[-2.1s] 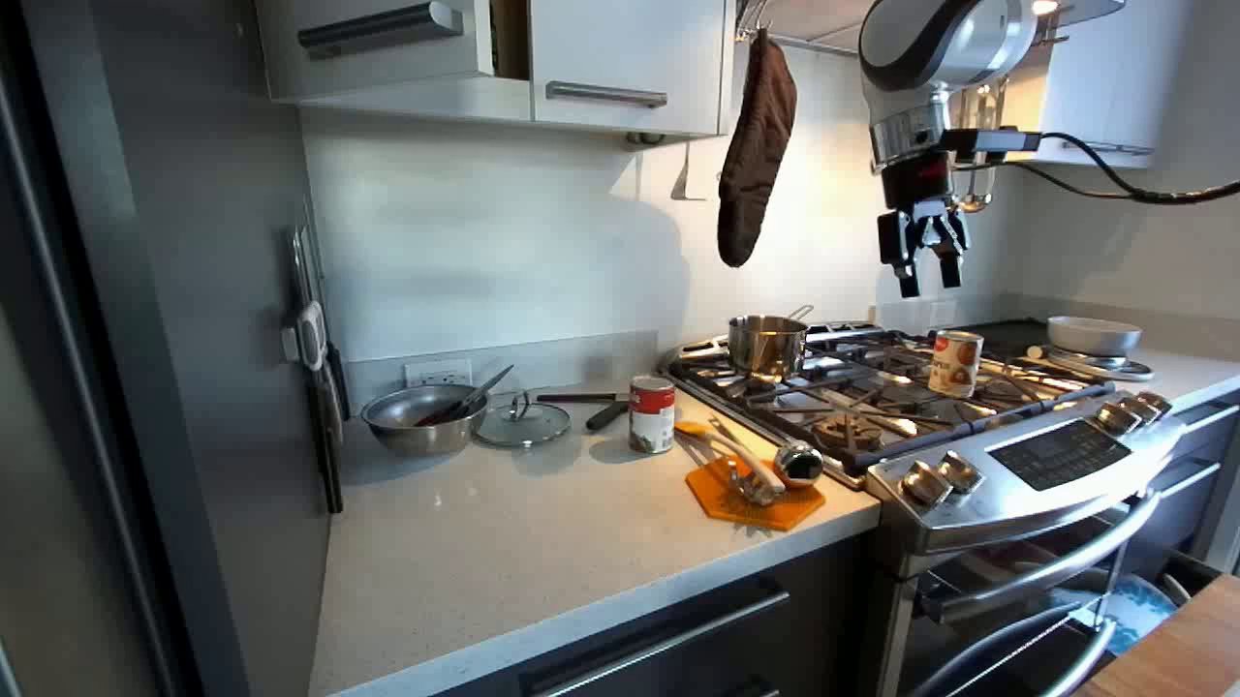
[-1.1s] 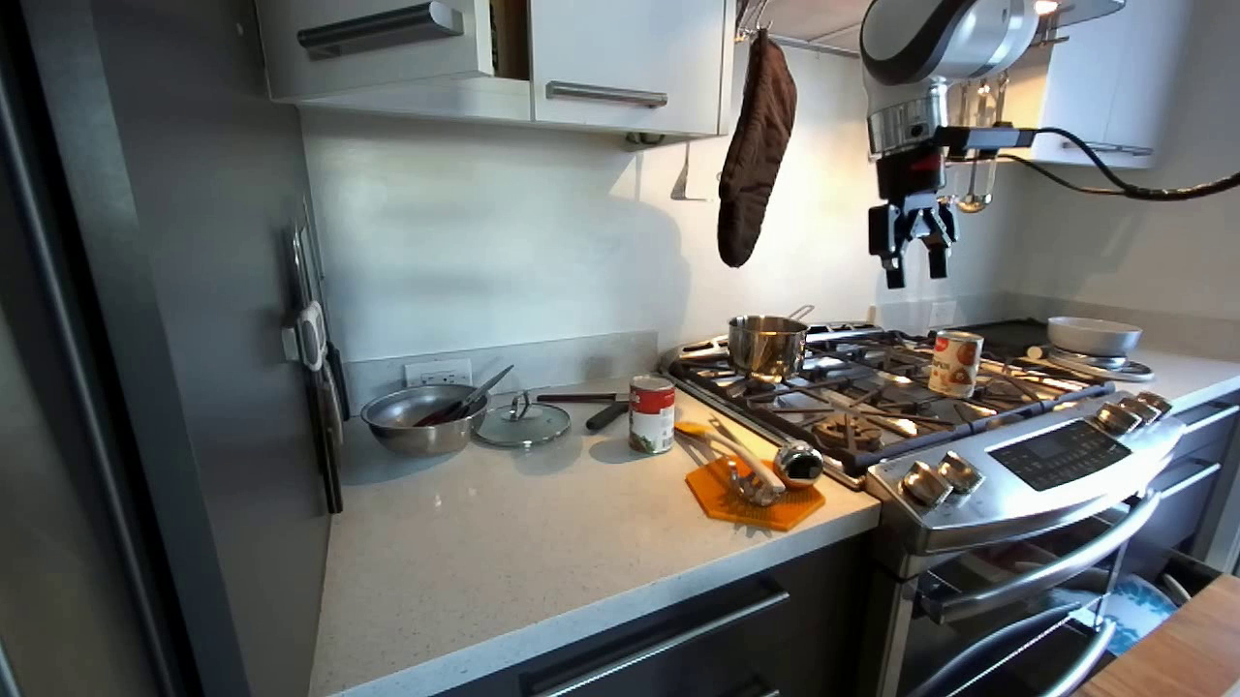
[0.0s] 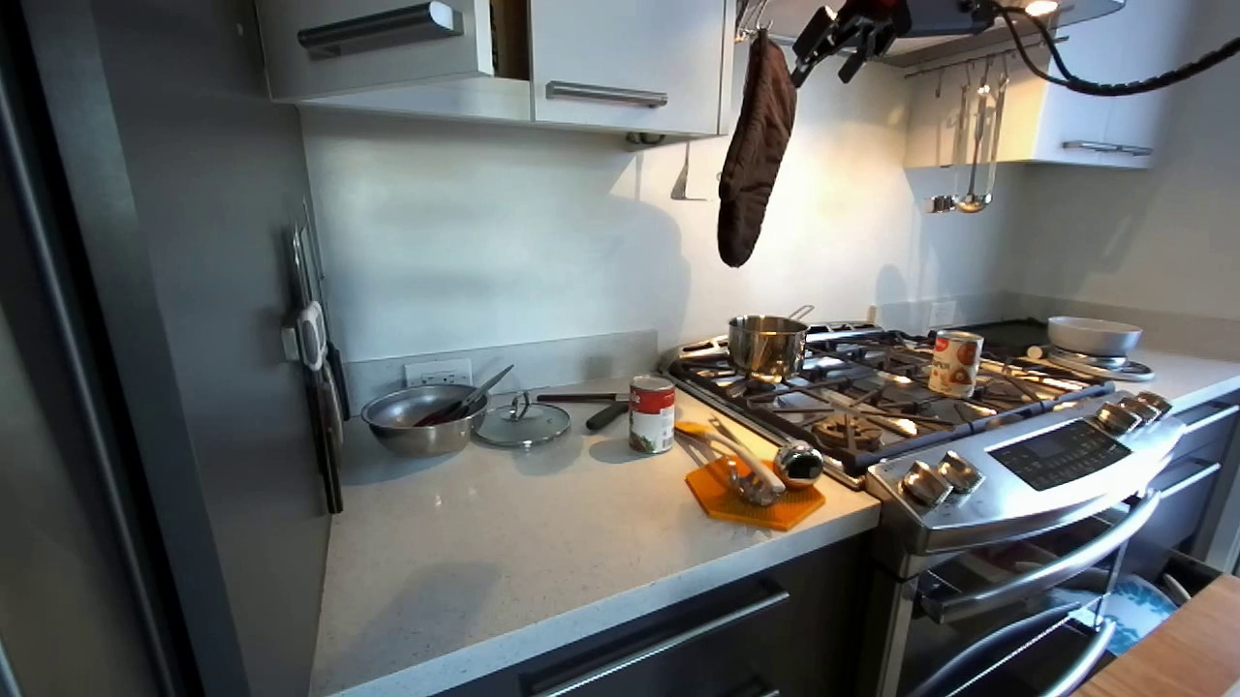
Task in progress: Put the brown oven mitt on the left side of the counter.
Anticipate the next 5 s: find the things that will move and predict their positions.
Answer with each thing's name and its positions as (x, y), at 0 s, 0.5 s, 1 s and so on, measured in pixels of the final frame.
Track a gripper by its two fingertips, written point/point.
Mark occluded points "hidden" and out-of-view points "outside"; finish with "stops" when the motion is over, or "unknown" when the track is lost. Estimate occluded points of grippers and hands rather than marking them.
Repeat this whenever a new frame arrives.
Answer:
gripper: (840, 79)/(796, 85) (836, 62)/(791, 66) (835, 62)/(790, 65) (835, 61)/(790, 65) (830, 52)/(786, 55) (819, 38)/(775, 40) (794, 48)/(754, 51) (776, 51)/(741, 55) (765, 55)/(740, 59) (761, 56)/(752, 58) (773, 53)/(766, 54)

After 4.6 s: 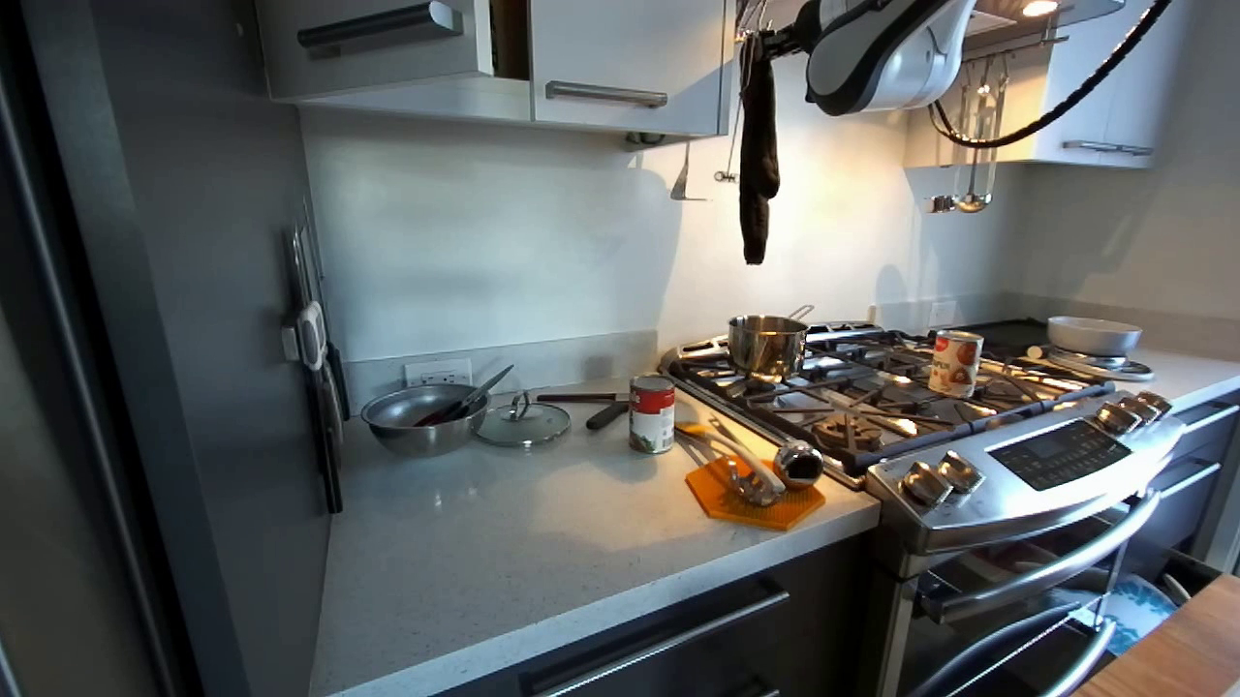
brown oven mitt: (758, 149) (765, 140) (772, 131) (778, 126) (784, 124) (790, 122) (806, 137) (807, 124) (809, 113) (813, 117) (815, 122)
gripper: (763, 56)/(755, 58) (776, 51)/(768, 52) (784, 38)/(776, 39) (793, 27)/(784, 29) (808, 29)/(799, 31) (804, 12)/(794, 15) (811, 28)/(801, 33) (809, 27)/(799, 32) outside/(792, 4) (802, 10)/(794, 17) (802, 18)/(794, 25)

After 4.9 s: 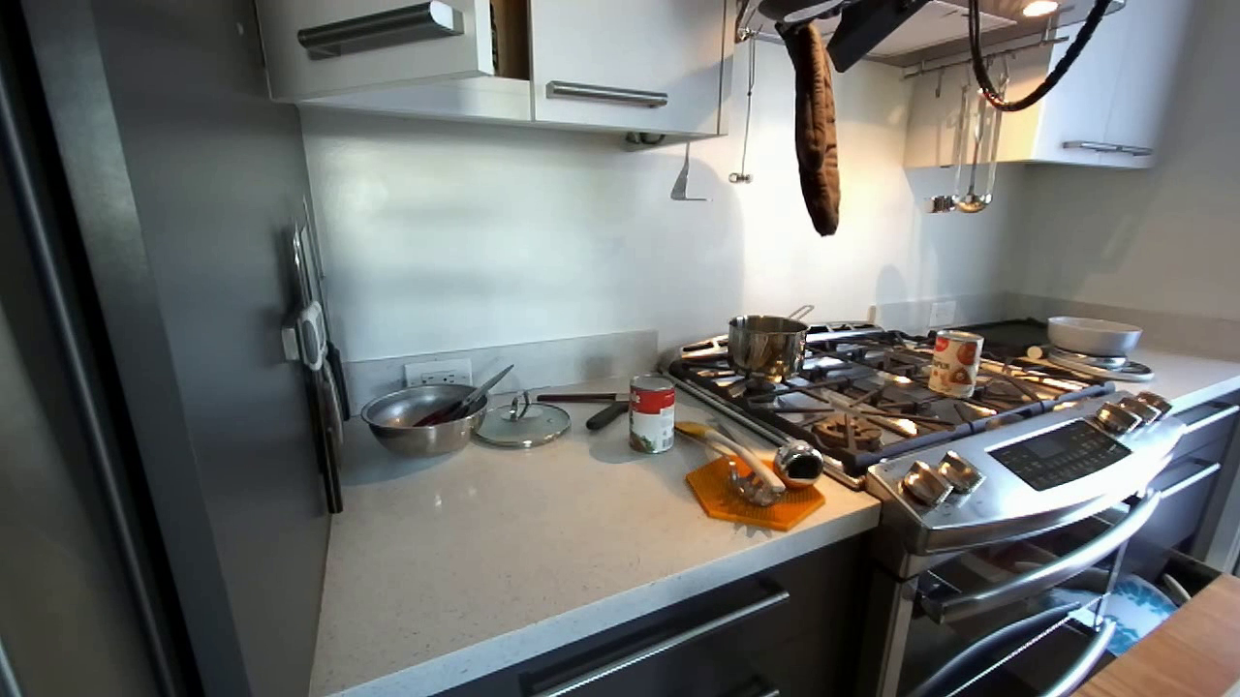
brown oven mitt: (816, 122) (814, 121) (812, 120) (810, 108) (806, 108) (818, 118) (829, 128) (850, 161) (878, 207) (828, 314) (785, 407)
gripper: (802, 17)/(794, 25) (801, 18)/(793, 26) (794, 19)/(787, 27) (789, 8)/(783, 16) (787, 9)/(780, 17) (794, 8)/(786, 16) (814, 28)/(807, 36) (832, 49)/(825, 57) (857, 106)/(850, 113) (837, 204)/(831, 210) (824, 244)/(819, 250)

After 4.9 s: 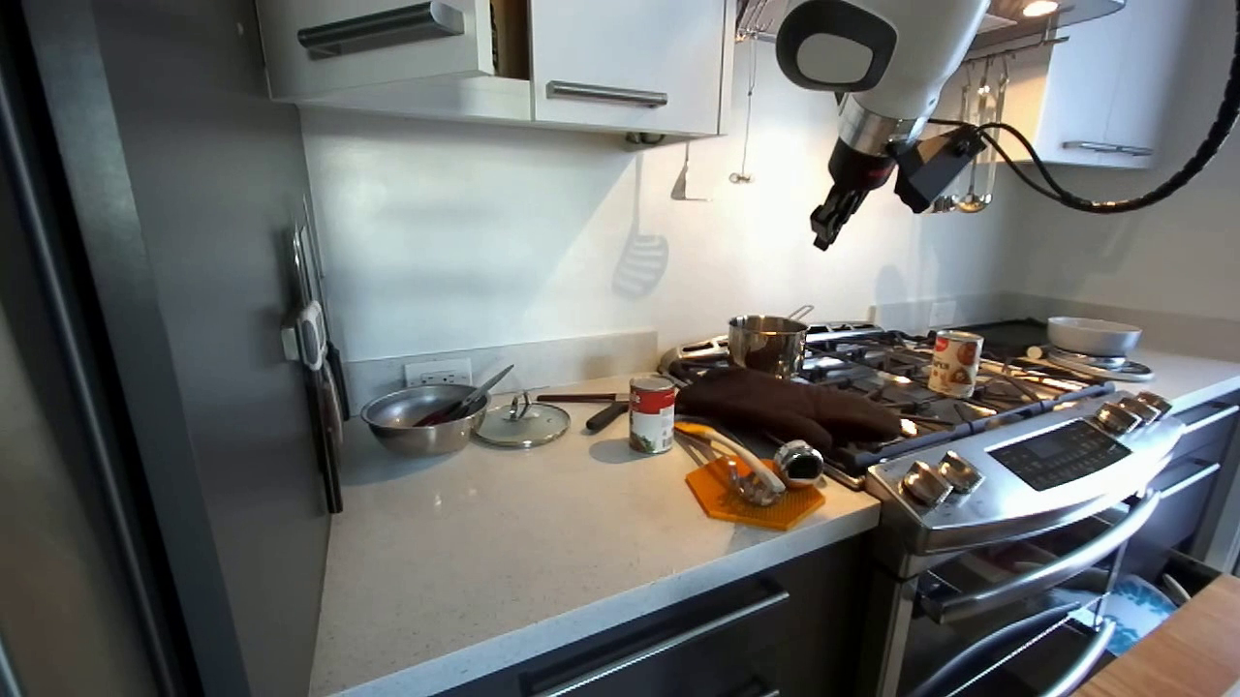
gripper: (825, 241)/(819, 246) (816, 291)/(810, 297) (820, 327)/(794, 345) (829, 302)/(796, 322) (851, 304)/(819, 320) (847, 340)/(815, 353) (852, 354)/(820, 366) (847, 372)/(816, 383) (834, 378)/(803, 388) (824, 394)/(808, 399) (817, 397)/(812, 398)

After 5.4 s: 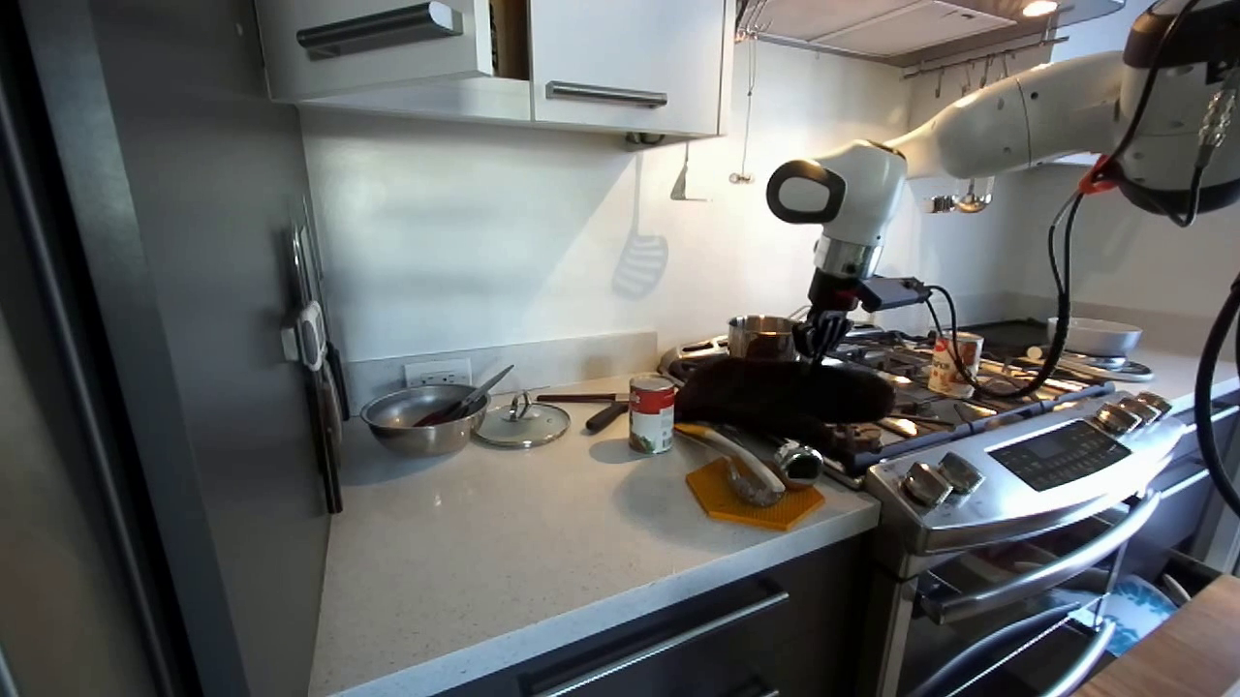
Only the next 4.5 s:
brown oven mitt: (781, 395) (763, 333) (746, 290) (719, 283) (668, 326) (620, 381) (603, 436) (590, 476) (588, 489) (585, 501)
gripper: (810, 375)/(806, 377) (792, 308)/(788, 310) (781, 262)/(778, 263) (759, 252)/(755, 253) (707, 281)/(703, 282) (661, 342)/(656, 345) (643, 409)/(638, 413) (629, 428)/(620, 436) (647, 368)/(614, 390) (727, 280)/(679, 304)

